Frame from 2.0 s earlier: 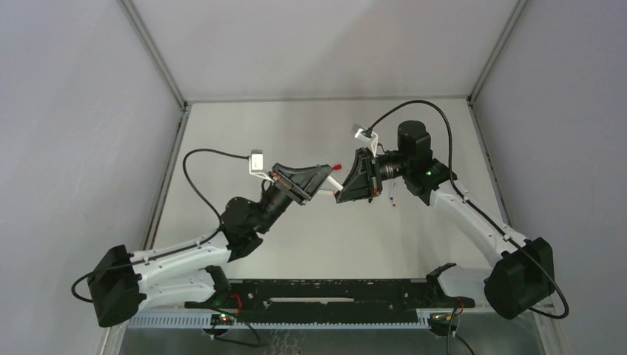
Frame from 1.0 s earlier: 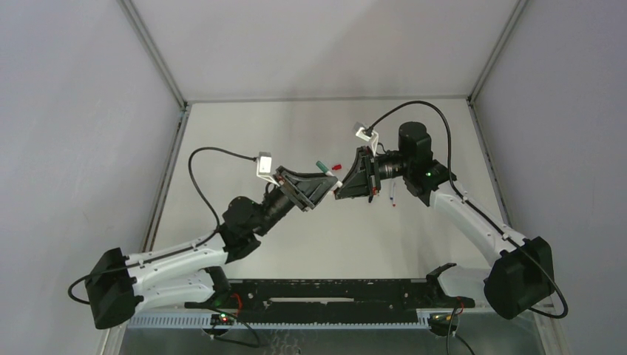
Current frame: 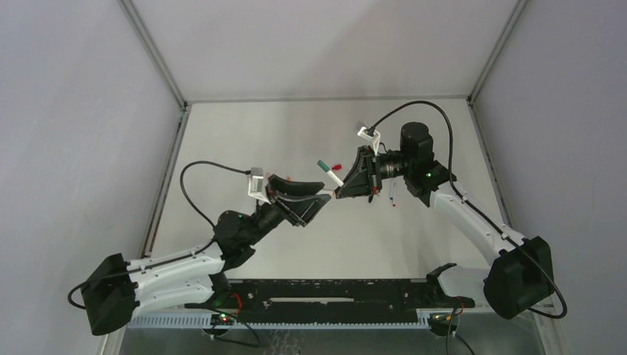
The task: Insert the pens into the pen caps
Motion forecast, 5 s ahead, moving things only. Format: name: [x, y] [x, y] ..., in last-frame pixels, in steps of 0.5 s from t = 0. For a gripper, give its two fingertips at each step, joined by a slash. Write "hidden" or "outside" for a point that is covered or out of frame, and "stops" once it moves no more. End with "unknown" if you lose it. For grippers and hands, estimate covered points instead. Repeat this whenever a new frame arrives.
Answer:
robot's left gripper: [322, 183]/[327, 194] [327, 181]/[331, 188] [332, 177]/[334, 182] [333, 175]/[336, 179] [335, 177]/[335, 177] [338, 175]/[339, 175] [339, 175]/[339, 175] [326, 172]/[333, 182] [304, 163]/[309, 182] [320, 156]/[324, 168] [325, 159]/[328, 166]

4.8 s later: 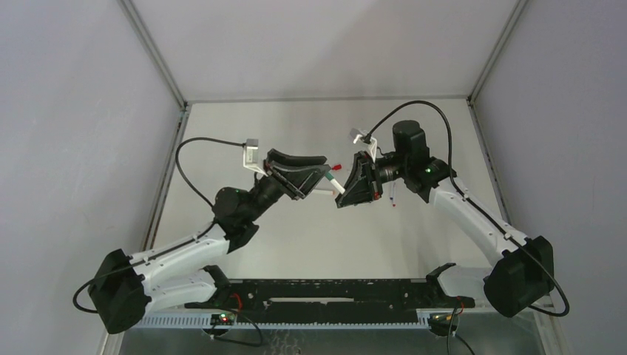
white marker with green cap: [339, 187] [339, 187] [341, 186] [348, 179] [350, 177] [352, 171] [354, 170] [350, 179] [346, 179] [355, 167] [389, 149]
robot's left gripper: [324, 158]/[327, 165] [330, 163]/[330, 165] [334, 165]/[334, 165] [342, 157]/[342, 157] [349, 154]/[349, 155] [355, 146]/[355, 146] [357, 150]/[357, 150] [352, 155]/[352, 155] [340, 172]/[345, 178] [308, 178]/[319, 190] [296, 182]/[313, 191]
robot's right gripper: [338, 205]/[337, 203] [337, 204]/[336, 202] [339, 202]/[338, 201] [345, 197]/[344, 195] [347, 195]/[346, 193] [347, 187]/[346, 185] [350, 190]/[349, 188] [346, 197]/[345, 195] [338, 194]/[338, 191] [347, 189]/[347, 186] [390, 166]/[393, 166]

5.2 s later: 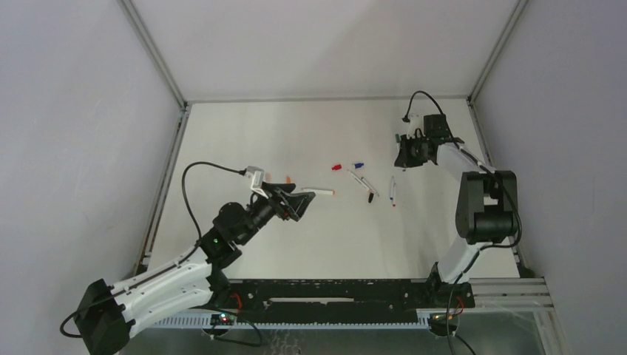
white marker with green cap: [401, 150] [407, 157] [409, 161] [409, 163] [407, 165] [407, 165] [407, 165] hidden [407, 165] stops
robot's left gripper: [295, 184]/[312, 192] [294, 186]/[311, 193] [293, 185]/[311, 192] [293, 184]/[310, 191] [292, 185]/[308, 192] [288, 183]/[305, 188] [281, 182]/[300, 182] [307, 174]/[312, 171] [310, 179]/[321, 170] [311, 188]/[320, 180] [313, 193]/[321, 187]
robot's right gripper: [396, 164]/[398, 164] [406, 166]/[408, 166] [407, 168]/[410, 169] [409, 169]/[414, 170] [413, 156]/[421, 156] [409, 149]/[416, 145] [376, 170]/[380, 157] [378, 181]/[382, 169] stops

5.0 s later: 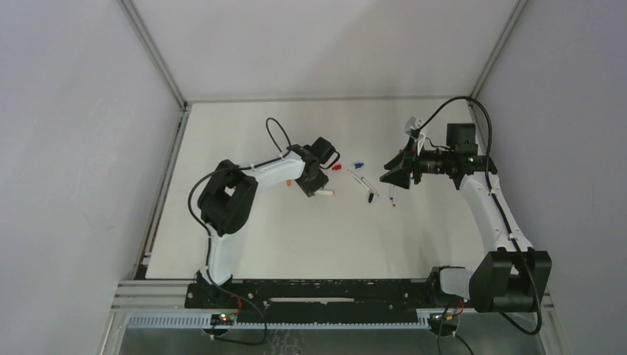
white marker with orange tip: [317, 191] [313, 197] [308, 200] [303, 202] [301, 201] [300, 200] [306, 192] [315, 180] [323, 169] [333, 169] [334, 173]
robot's left gripper: [313, 193]/[321, 187] [317, 193]/[318, 192] [302, 203]/[304, 202] [299, 205]/[304, 204] [299, 203]/[302, 202] [299, 202]/[301, 201] [289, 204]/[289, 204] [300, 179]/[300, 179] [319, 164]/[319, 164] [333, 170]/[333, 170] [332, 171]/[333, 171]
robot's right gripper: [381, 179]/[385, 167] [380, 179]/[384, 167] [380, 179]/[384, 167] [380, 179]/[384, 167] [380, 179]/[384, 167] [380, 179]/[384, 167] [378, 184]/[380, 171] [349, 206]/[349, 192] [330, 202]/[332, 191] [331, 190]/[335, 183] [334, 186]/[334, 185]

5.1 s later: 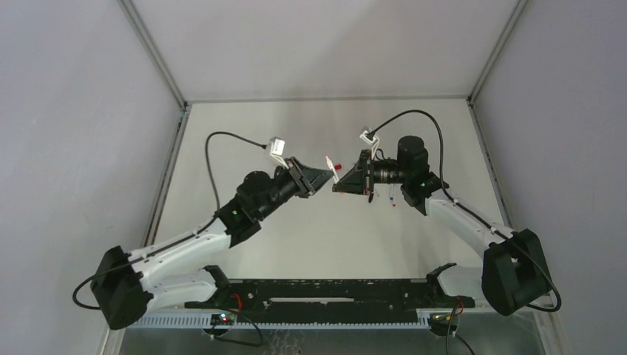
white marker with orange tip: [334, 174] [340, 185] [341, 193] [342, 197] [342, 193] [342, 188] [340, 184] [339, 182] [342, 180] [355, 175] [369, 169]
robot's left gripper: [328, 171]/[331, 171] [292, 176]/[305, 180] [308, 178]/[318, 185] [330, 176]/[336, 182] [340, 181]/[340, 182] [337, 173]/[337, 173] [337, 171]/[338, 171] [337, 170]/[337, 170] [337, 171]/[337, 171] [322, 167]/[327, 168] [304, 130]/[308, 115]
robot's right gripper: [334, 188]/[335, 187] [342, 199]/[342, 198] [343, 207]/[343, 205] [343, 208]/[343, 207] [343, 208]/[343, 207] [341, 213]/[338, 206] [337, 204]/[335, 200] [335, 202]/[334, 199] [335, 201]/[334, 199] [345, 193]/[345, 191] [362, 179]/[362, 177]

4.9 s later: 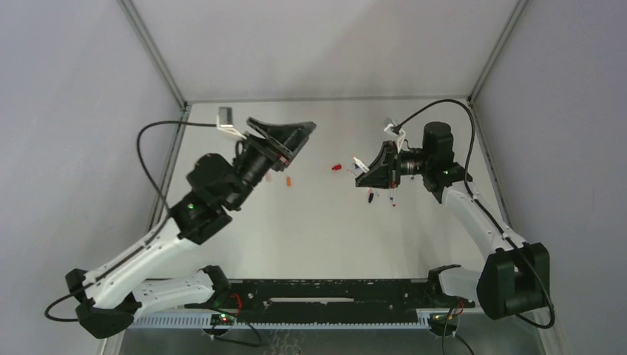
white marker with orange tip: [365, 171] [379, 163] [379, 163] [378, 165] [376, 168] [373, 171] stops
orange pen cap: [288, 180] [288, 180] [288, 180] [288, 180] [288, 180] [288, 180] [288, 180] [288, 181] [287, 186] [285, 197] [286, 197]
robot's left gripper: [307, 135]/[313, 124] [311, 137]/[318, 120] [304, 137]/[312, 119] [297, 164]/[321, 160] [285, 172]/[299, 170] [283, 170]/[292, 169] [285, 178]/[294, 177] [286, 180]/[292, 180] [287, 186]/[289, 186] [281, 197]/[289, 197] [286, 198]/[290, 198]
robot's right gripper: [357, 183]/[357, 181] [369, 176]/[369, 174] [370, 175]/[370, 173] [371, 178]/[371, 176] [368, 181]/[368, 179] [364, 183]/[365, 181] stops

